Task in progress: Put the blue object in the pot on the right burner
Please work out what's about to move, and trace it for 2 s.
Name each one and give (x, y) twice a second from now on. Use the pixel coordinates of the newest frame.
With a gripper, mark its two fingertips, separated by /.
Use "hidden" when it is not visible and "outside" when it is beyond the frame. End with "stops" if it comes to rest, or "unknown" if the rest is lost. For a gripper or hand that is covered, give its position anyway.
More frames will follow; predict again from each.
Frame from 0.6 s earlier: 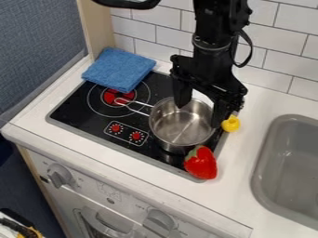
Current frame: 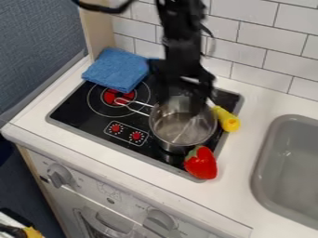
blue folded cloth: (119, 70) (119, 70) (119, 70) (119, 70) (112, 77)
black robot gripper: (162, 104)/(195, 115) (136, 74)/(165, 83) (113, 61)/(138, 71) (110, 69)/(133, 78) (102, 79)/(125, 88)

